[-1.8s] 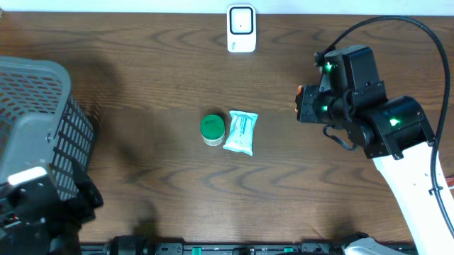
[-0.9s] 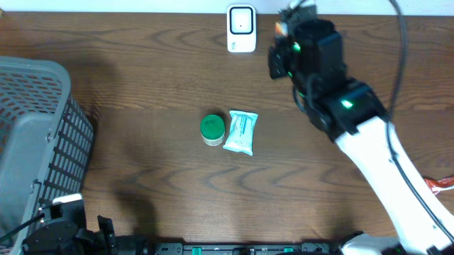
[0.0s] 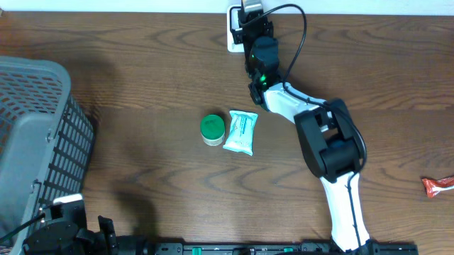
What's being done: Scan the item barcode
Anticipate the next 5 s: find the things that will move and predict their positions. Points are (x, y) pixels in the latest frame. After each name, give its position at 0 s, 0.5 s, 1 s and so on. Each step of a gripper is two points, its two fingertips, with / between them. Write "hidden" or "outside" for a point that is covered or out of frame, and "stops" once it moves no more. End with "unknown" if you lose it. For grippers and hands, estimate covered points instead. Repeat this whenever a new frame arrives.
light teal wipes packet: (240, 132) (240, 132) (240, 132) (240, 132) (240, 132) (240, 132) (240, 132) (240, 132) (240, 132) (240, 132) (237, 143)
robot's right gripper: (245, 2)/(250, 1) outside (240, 1)/(244, 0) (238, 5)/(242, 4) (372, 3)/(378, 3) (453, 87)/outside (447, 116)/outside (379, 61)/(408, 78) (248, 113)/(273, 111) (237, 110)/(258, 106) (247, 132)/(248, 132)

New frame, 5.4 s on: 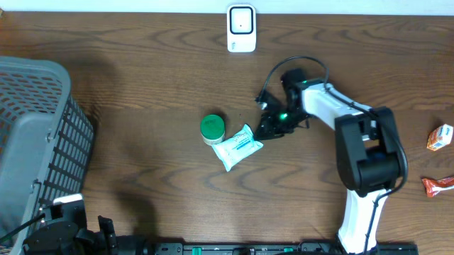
light teal wipes packet: (238, 147) (238, 147) (238, 147) (238, 147) (242, 144) (247, 141) (248, 139) (250, 138) stops
robot's right gripper: (256, 137)/(256, 137) (279, 109)/(307, 101) (243, 160)/(274, 144) (223, 165)/(253, 150) (211, 172)/(240, 156) (245, 149)/(245, 148) (238, 122)/(238, 122) (261, 112)/(261, 112) (262, 121)/(272, 123) (232, 151)/(256, 134) (234, 161)/(256, 141)

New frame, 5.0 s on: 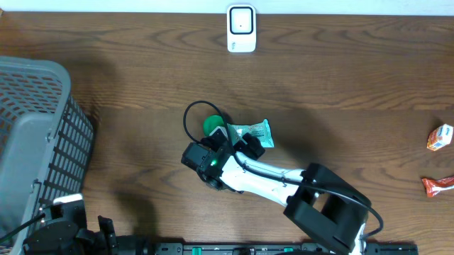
light teal wipes packet: (250, 135) (259, 130) (268, 124) (270, 123) (268, 124) (272, 125) (312, 123) (338, 124) (348, 125) (349, 125) (344, 125)
white jar with green lid: (215, 130) hidden hidden hidden (233, 115) stops
robot's right gripper: (234, 161)/(256, 141) (250, 133)/(250, 132) (254, 131)/(256, 130) (265, 117)/(296, 112) (274, 124)/(293, 129) (266, 129)/(266, 129) (304, 113)/(304, 113) (335, 114)/(335, 114) (314, 118)/(350, 118) (336, 116)/(367, 128) (343, 123)/(370, 136)

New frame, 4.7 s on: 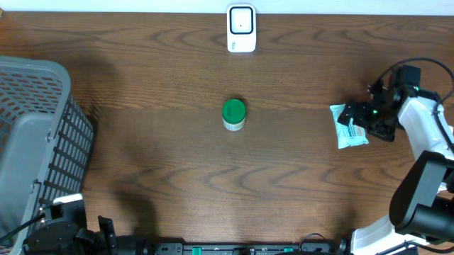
light teal wipes packet: (349, 125) (341, 125) (329, 134) (337, 122) (331, 112) (281, 145) (274, 152) hidden (274, 152) hidden hidden
robot's right gripper: (341, 119)/(371, 131) (342, 120)/(364, 129) (327, 134)/(327, 134) (341, 113)/(342, 113) (336, 113)/(337, 113) (277, 149)/(285, 143) (252, 167)/(256, 164) (287, 127)/(287, 127) (284, 156)/(284, 156) (275, 161)/(275, 161) (255, 139)/(255, 139)

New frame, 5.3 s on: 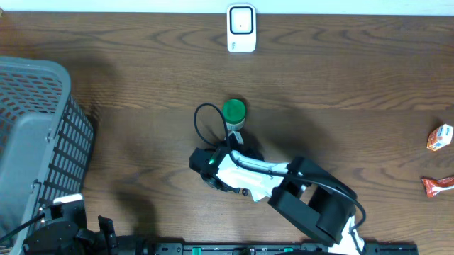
light teal wipes packet: (258, 178) (258, 178) hidden hidden (270, 149) (270, 149) (270, 149) (270, 149) (274, 144) (279, 140) (282, 140)
robot's right gripper: (261, 158)/(261, 158) (244, 153)/(244, 153) (242, 198)/(242, 198) (260, 170)/(260, 170) (251, 148)/(283, 148) (267, 145)/(294, 155) (266, 147)/(284, 170) (269, 144)/(280, 172) (277, 157)/(281, 170) (292, 144)/(292, 144) (297, 151)/(319, 171)

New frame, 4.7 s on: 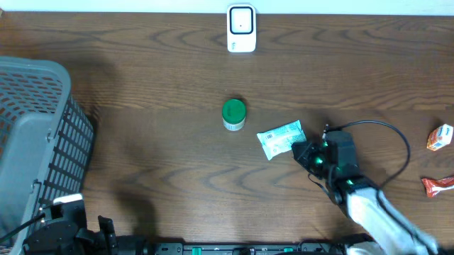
light teal wipes packet: (282, 140) (282, 140) (282, 140) (282, 140) (282, 140) (274, 136) (266, 136) (272, 147) (275, 140) (277, 96) (277, 45)
robot's right gripper: (293, 144)/(297, 148) (300, 140)/(321, 160) (296, 123)/(315, 142) (288, 133)/(305, 155) (286, 132)/(302, 152) (278, 125)/(287, 134) (273, 133)/(273, 133) (285, 138)/(285, 138) (287, 135)/(287, 135) (298, 79)/(298, 79) outside

